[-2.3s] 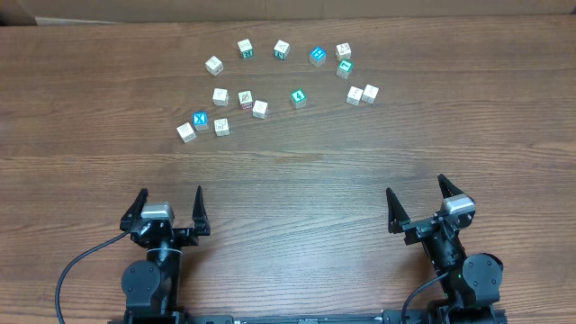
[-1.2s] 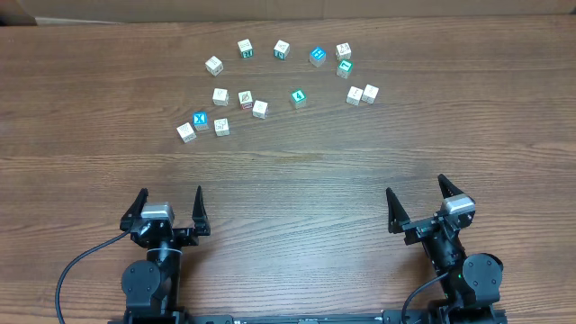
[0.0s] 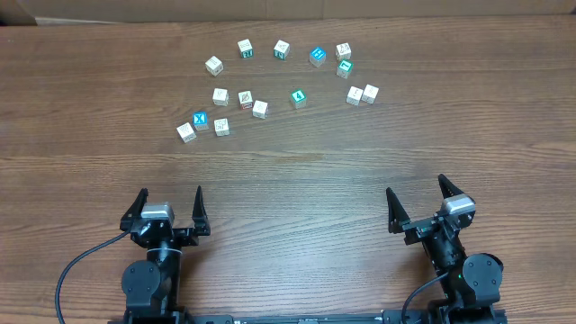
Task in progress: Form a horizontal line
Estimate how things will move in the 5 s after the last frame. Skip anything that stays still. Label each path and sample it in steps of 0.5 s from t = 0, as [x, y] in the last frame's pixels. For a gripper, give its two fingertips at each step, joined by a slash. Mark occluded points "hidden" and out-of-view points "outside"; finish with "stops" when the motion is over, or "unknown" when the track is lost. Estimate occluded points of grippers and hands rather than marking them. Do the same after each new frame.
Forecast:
robot's right gripper: [391, 190]/[438, 176] [392, 189]/[437, 175] [408, 183]/[458, 168] [407, 154]/[457, 141] [392, 146]/[438, 136] [373, 144]/[413, 138] [369, 142]/[408, 137] [368, 141]/[406, 138] [368, 146]/[406, 143] [382, 149]/[407, 149] [379, 148]/[415, 149]

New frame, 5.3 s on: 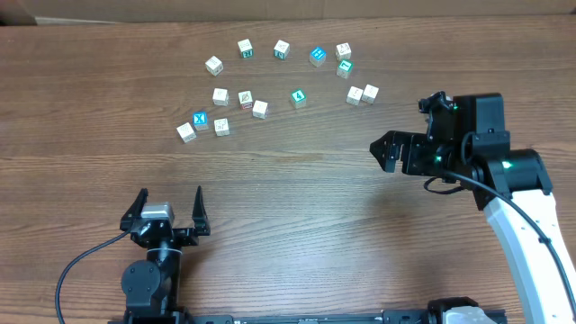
robot's right gripper: [374, 148]/[414, 150] [371, 144]/[411, 146] [366, 132]/[404, 133] [375, 116]/[406, 120] [395, 52]/[431, 61] [382, 42]/[411, 50] [352, 68]/[370, 74] [346, 77]/[366, 85] [347, 85]/[367, 93] [349, 92]/[369, 100] [350, 88]/[372, 97]

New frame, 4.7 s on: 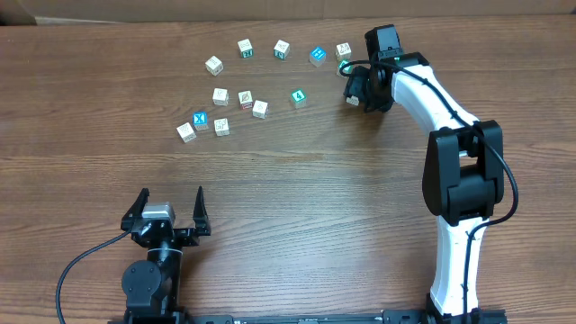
robot's right gripper: [350, 90]/[372, 99] [347, 91]/[369, 100] [344, 92]/[368, 98] [338, 89]/[374, 98] [340, 90]/[371, 98] [343, 92]/[367, 98] [344, 90]/[365, 96] [347, 90]/[366, 94] [352, 91]/[365, 94] stops

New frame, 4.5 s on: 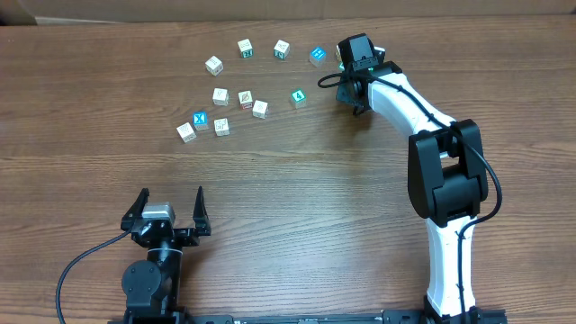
white picture block: hidden hidden hidden hidden hidden hidden hidden hidden [320, 148] [306, 158] hidden
robot's right gripper: [355, 92]/[363, 94] [355, 93]/[363, 94] [354, 92]/[364, 94] [355, 93]/[363, 95] [353, 94]/[364, 96] [355, 98]/[363, 99] [342, 118]/[351, 119] [331, 134]/[340, 134] [316, 144]/[325, 144] [298, 161]/[307, 160] [304, 147]/[312, 146]

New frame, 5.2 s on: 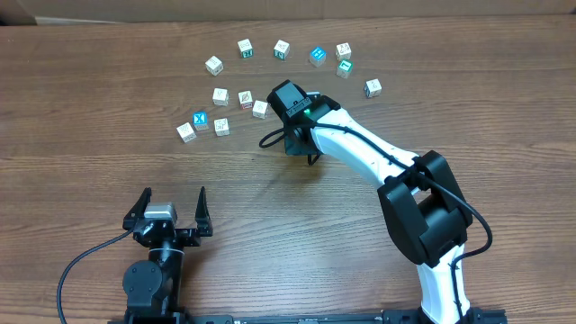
robot's right gripper: [305, 144]/[314, 143] [307, 145]/[315, 145] [316, 143]/[324, 143] [320, 142]/[328, 142] [321, 143]/[329, 143] [316, 143]/[334, 143] [312, 143]/[337, 143] [307, 144]/[343, 143] stops

